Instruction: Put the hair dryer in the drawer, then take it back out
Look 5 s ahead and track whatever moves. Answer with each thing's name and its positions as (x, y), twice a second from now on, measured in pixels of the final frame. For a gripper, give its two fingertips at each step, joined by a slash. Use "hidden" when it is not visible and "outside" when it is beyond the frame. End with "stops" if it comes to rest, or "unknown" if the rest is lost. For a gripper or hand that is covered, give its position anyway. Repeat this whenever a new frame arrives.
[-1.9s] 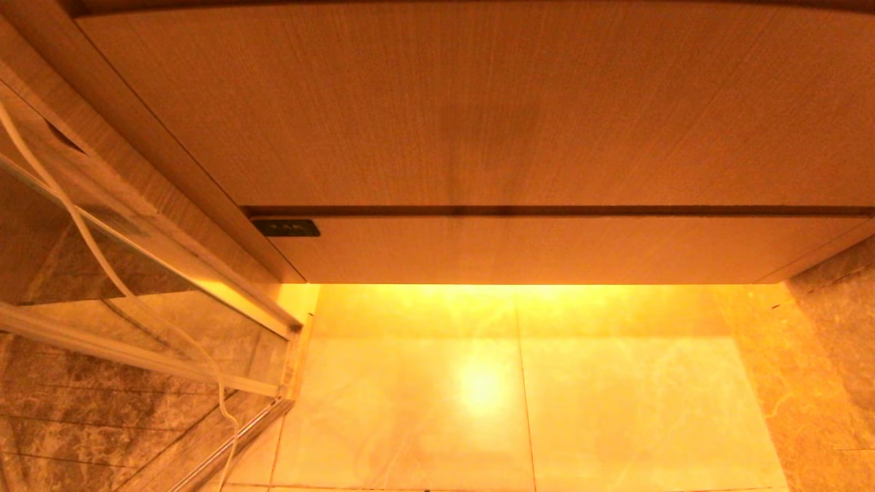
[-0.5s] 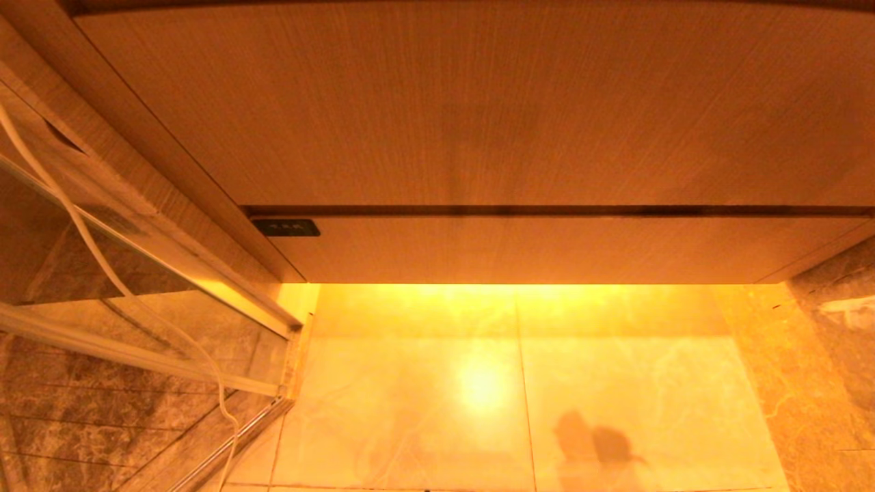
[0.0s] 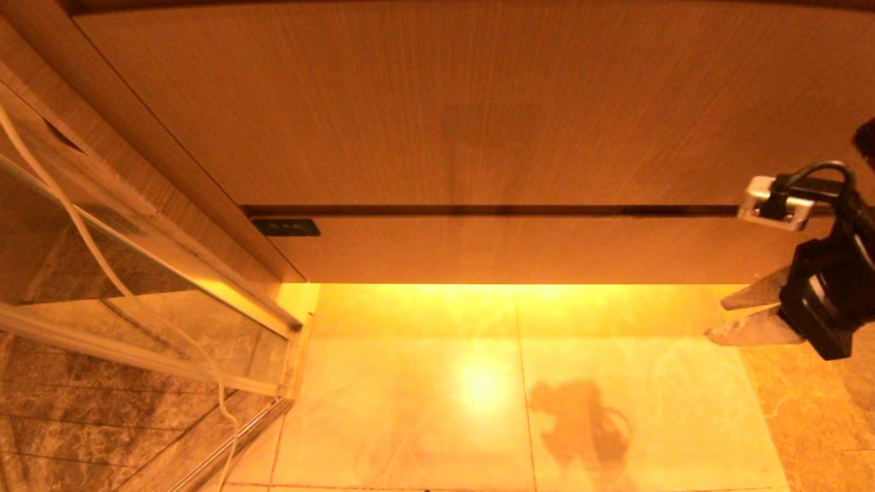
wooden drawer: (544, 247) (544, 247) (544, 247) (544, 247) (544, 247) (544, 247) (545, 250) (549, 268) (552, 278) (549, 269) (548, 265)
robot's right gripper: (702, 336)/(714, 304) (674, 343)/(679, 283) (626, 284)/(644, 223) (628, 278)/(645, 215) (621, 271)/(637, 210) (618, 275)/(634, 215) (622, 288)/(636, 230) (642, 317)/(650, 258) (644, 323)/(651, 263) (677, 314)/(688, 248) (711, 319)/(733, 269)

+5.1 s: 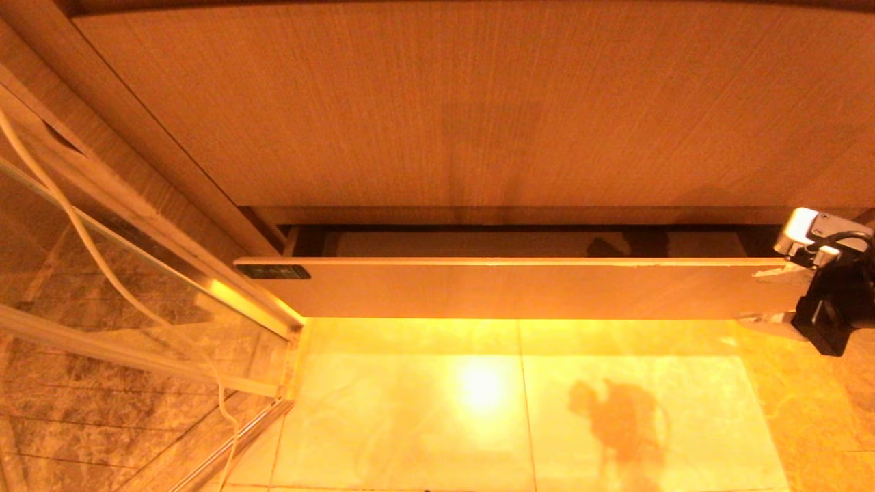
wooden drawer: (548, 265) (549, 269) (551, 277) (554, 288) (556, 302) (558, 317) (563, 332) (578, 348) (594, 365) (605, 374) (612, 376)
robot's right gripper: (728, 314)/(748, 275) (817, 305)/(819, 304) outside outside outside outside stops

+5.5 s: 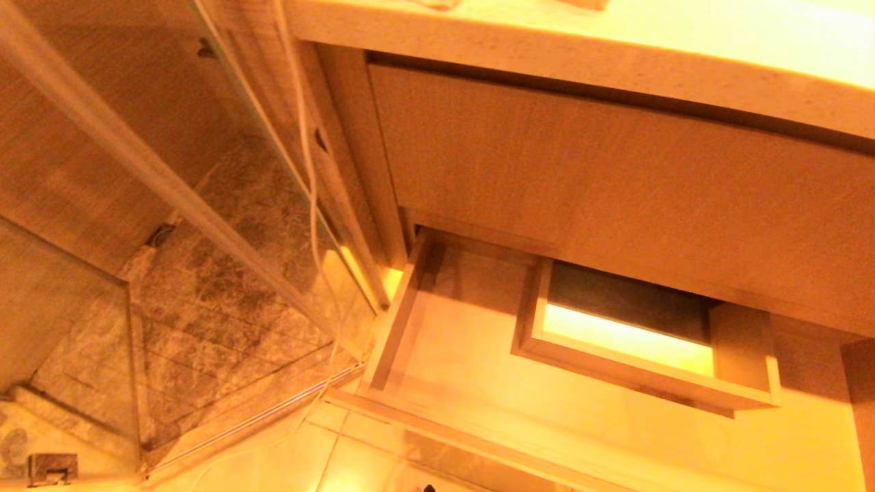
wooden drawer: (618, 377) (536, 357) (486, 353) (489, 359) (517, 366) (545, 373) (548, 375) (548, 376) (548, 376) (545, 380) (541, 384)
white hair dryer: hidden hidden (779, 0) (801, 10) (837, 28) (873, 45) (874, 49) (874, 49) (874, 49) (865, 83) (843, 116)

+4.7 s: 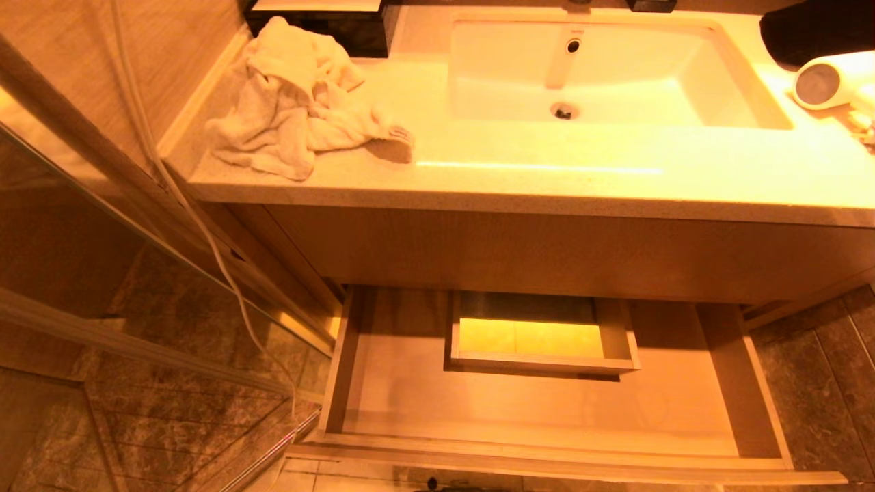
wooden drawer: (544, 381) (541, 385) (541, 402) (542, 426) (544, 451) (544, 451) (530, 449) (485, 441) (478, 452) (478, 476) (481, 491)
white hair dryer: (860, 98) (840, 119) (854, 141) (868, 172) (874, 204) (874, 204) (838, 195) (725, 167) (721, 175) (740, 203) (753, 227)

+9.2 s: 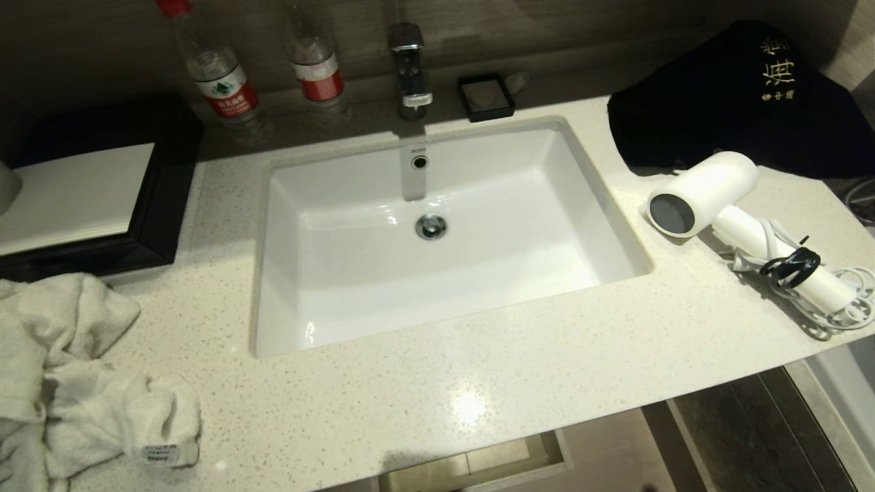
wooden drawer: (483, 491) (483, 491) (483, 491) (483, 491) (483, 491) (483, 491) (483, 491) (483, 491) (483, 491) (482, 478) (480, 458)
white hair dryer: (757, 235) (758, 235) (759, 235) (760, 235) (760, 235) (760, 235) (763, 236) (773, 234) (787, 219) (809, 213) (834, 212)
robot's right gripper: outside outside outside (783, 223)/(836, 212) (763, 244)/(811, 226) (744, 258)/(784, 230) (733, 260)/(768, 227) (740, 254)/(756, 237) (755, 243)/(771, 229) (792, 231)/(811, 215) (816, 234)/(837, 216)

